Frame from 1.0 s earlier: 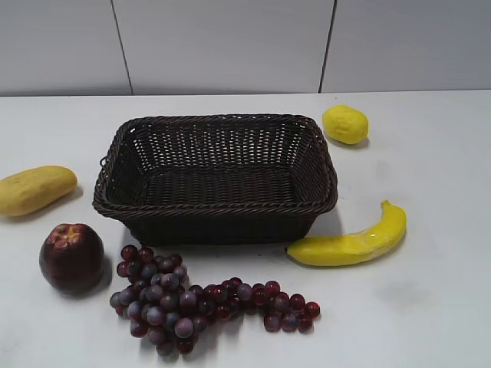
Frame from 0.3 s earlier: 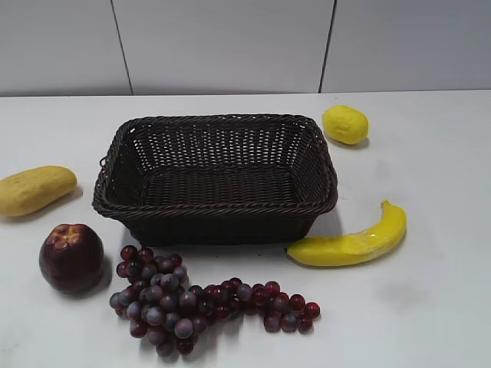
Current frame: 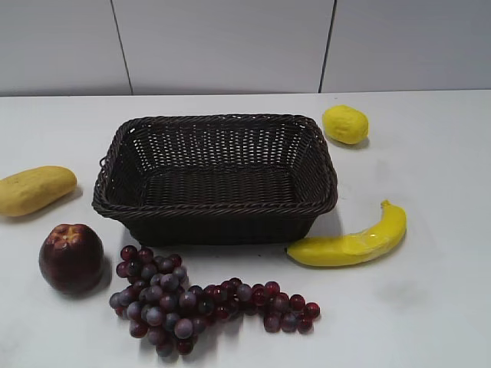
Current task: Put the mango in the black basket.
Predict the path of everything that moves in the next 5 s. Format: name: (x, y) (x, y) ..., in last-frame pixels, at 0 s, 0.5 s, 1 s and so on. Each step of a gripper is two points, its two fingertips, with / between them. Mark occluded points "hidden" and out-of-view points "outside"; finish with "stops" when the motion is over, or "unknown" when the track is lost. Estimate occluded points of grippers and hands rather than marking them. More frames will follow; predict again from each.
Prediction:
orange-yellow mango: (35, 190) (35, 190) (35, 190) (35, 190) (35, 190) (35, 190) (36, 191) (36, 167) (90, 104) (175, 94) (223, 162)
robot's left gripper: outside outside outside outside outside (11, 150)/(26, 181) (32, 183)/(40, 211) (35, 178)/(43, 204) (65, 79)/(76, 110) (220, 74)/(223, 113) (241, 159)/(236, 193)

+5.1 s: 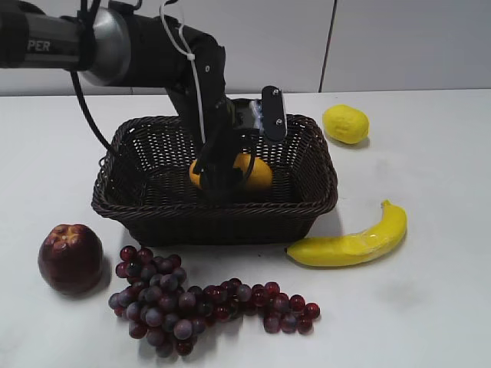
robot's left gripper: (241, 164)/(236, 198) (240, 163)/(237, 203) (177, 63)/(189, 103) outside/(3, 103) outside outside outside stops

